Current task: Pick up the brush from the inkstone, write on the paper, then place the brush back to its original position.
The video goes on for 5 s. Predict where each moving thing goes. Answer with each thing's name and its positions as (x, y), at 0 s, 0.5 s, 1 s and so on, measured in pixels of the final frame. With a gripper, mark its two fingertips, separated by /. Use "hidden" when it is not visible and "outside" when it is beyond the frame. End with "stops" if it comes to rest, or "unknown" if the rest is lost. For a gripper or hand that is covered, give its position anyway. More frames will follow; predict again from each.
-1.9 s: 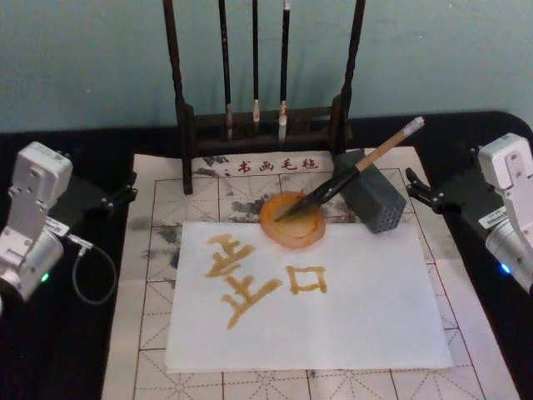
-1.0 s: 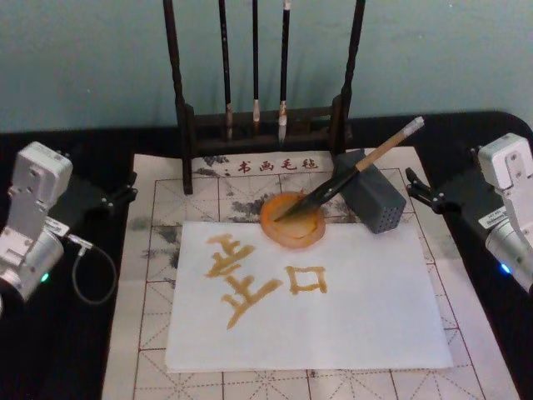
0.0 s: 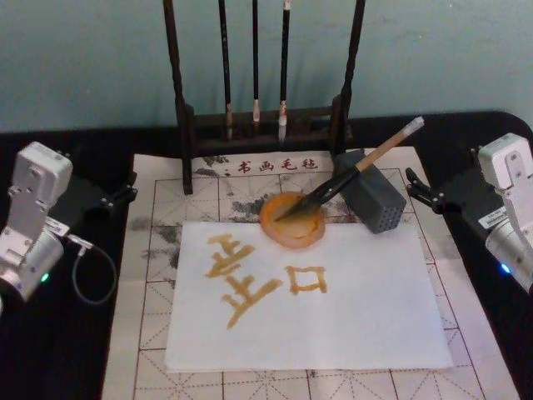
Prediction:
robot's right gripper: (411, 170)/(458, 143) (411, 170)/(458, 143) (411, 170)/(458, 143) (409, 173)/(455, 151) (400, 170)/(440, 166) (394, 150)/(426, 166) (381, 135)/(409, 157) (375, 126)/(400, 153) (371, 123)/(396, 151) (371, 123)/(394, 151) (373, 125)/(391, 148)

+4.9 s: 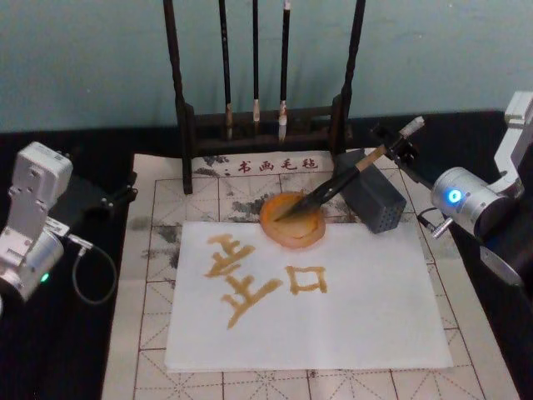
large calligraphy brush with wooden handle: (346, 175) (345, 173) (345, 173) (345, 168) (346, 159) (357, 156) (365, 150) (368, 143) (363, 154) (359, 178) (353, 212)
robot's right gripper: (372, 124)/(393, 149) (377, 131)/(387, 143) (381, 135)/(386, 140) (381, 133)/(385, 139) (380, 119)/(385, 124) (389, 114)/(395, 118) (398, 110)/(405, 114) (399, 101)/(406, 103) (385, 105)/(393, 105) (381, 131)/(388, 127) (370, 173)/(377, 167)

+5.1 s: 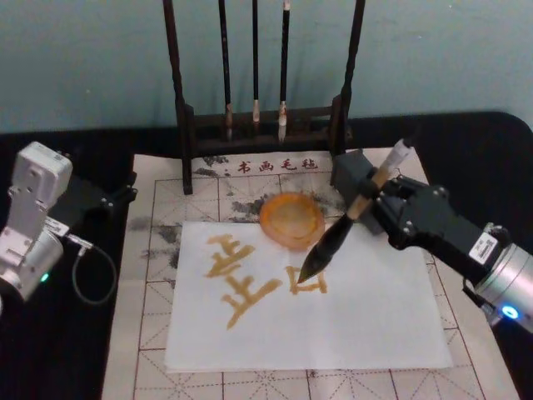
large calligraphy brush with wooden handle: (350, 217) (333, 233) (321, 245) (317, 248) (312, 252) (307, 257) (308, 264) (311, 275) (314, 279) (319, 250) (328, 201)
robot's right gripper: (367, 177)/(374, 171) (340, 202)/(347, 194) (330, 213)/(338, 204) (325, 217)/(333, 207) (319, 220)/(326, 210) (313, 225)/(321, 215) (313, 234)/(320, 224) (317, 247)/(323, 237) (320, 253)/(326, 242) (328, 229)/(334, 218) (344, 164)/(352, 157)

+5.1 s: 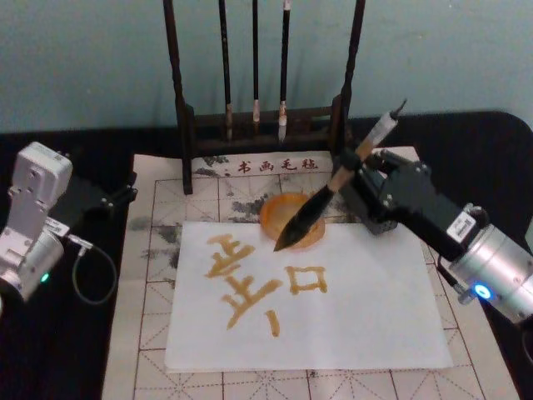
large calligraphy brush with wooden handle: (331, 189) (340, 165) (345, 158) (348, 160) (347, 163) (346, 166) (344, 169) (344, 170) (346, 173) stops
robot's right gripper: (349, 149)/(357, 143) (365, 117)/(372, 117) (376, 115)/(383, 119) (384, 118)/(390, 123) (383, 125)/(388, 130) (382, 130)/(387, 136) (382, 135)/(387, 141) (382, 134)/(387, 140) (376, 127)/(391, 145) (371, 121)/(397, 151) (371, 121)/(397, 151)

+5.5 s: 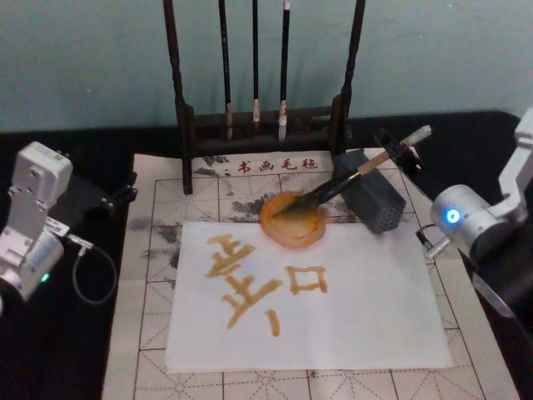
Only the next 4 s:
robot's right gripper: (378, 129)/(404, 158) (391, 149)/(421, 170) (375, 176)/(416, 176) (356, 205)/(401, 186) (346, 227)/(389, 199) stops

